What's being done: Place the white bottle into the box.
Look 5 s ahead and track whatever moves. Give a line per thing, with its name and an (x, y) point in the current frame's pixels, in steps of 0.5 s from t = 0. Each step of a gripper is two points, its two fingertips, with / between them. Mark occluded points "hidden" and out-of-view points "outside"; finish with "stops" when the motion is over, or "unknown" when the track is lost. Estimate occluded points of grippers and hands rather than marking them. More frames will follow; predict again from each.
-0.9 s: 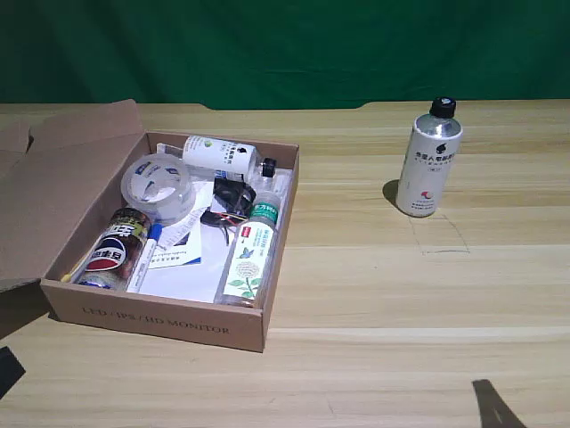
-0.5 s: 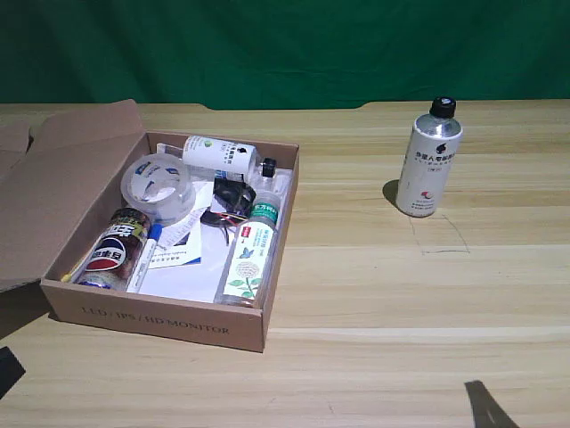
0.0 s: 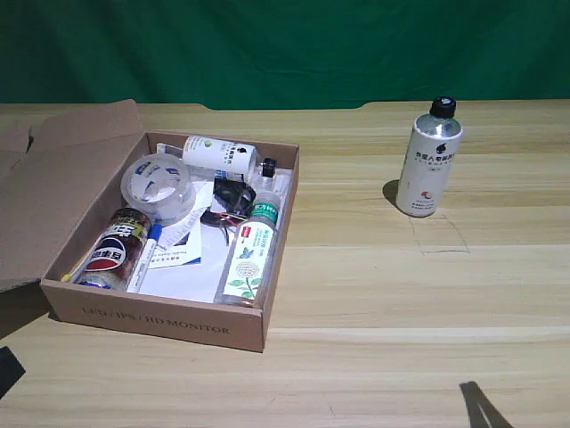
white bottle with black cap: (428, 161) (428, 161) (428, 161) (428, 161) (428, 161) (428, 161) (429, 162) (426, 151) (405, 141) (377, 142) (345, 150)
gripper: outside (521, 273)/outside (472, 200)/(530, 192) (439, 162)/(489, 155) (415, 150)/(464, 148) (409, 173)/(455, 172) (406, 190)/(450, 189) (407, 187)/(446, 186) (406, 186)/(436, 185) (349, 139)/(355, 138) (325, 125)/(340, 124)

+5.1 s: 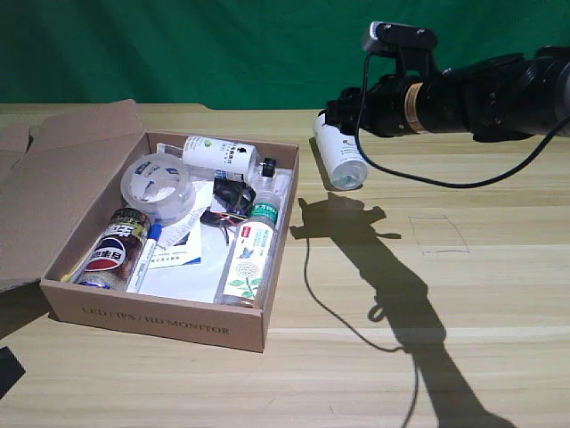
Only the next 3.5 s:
white bottle with black cap: (339, 150) (321, 151) (312, 149) (309, 140) (316, 141) (324, 142) (329, 143) (323, 143)
gripper: (330, 110)/(357, 110) (316, 89)/(345, 96) (309, 147)/(333, 152) (304, 140)/(327, 145) (320, 141)/(325, 143) (330, 97)/(330, 97) (335, 31)/(335, 31) (355, 48)/(356, 48)

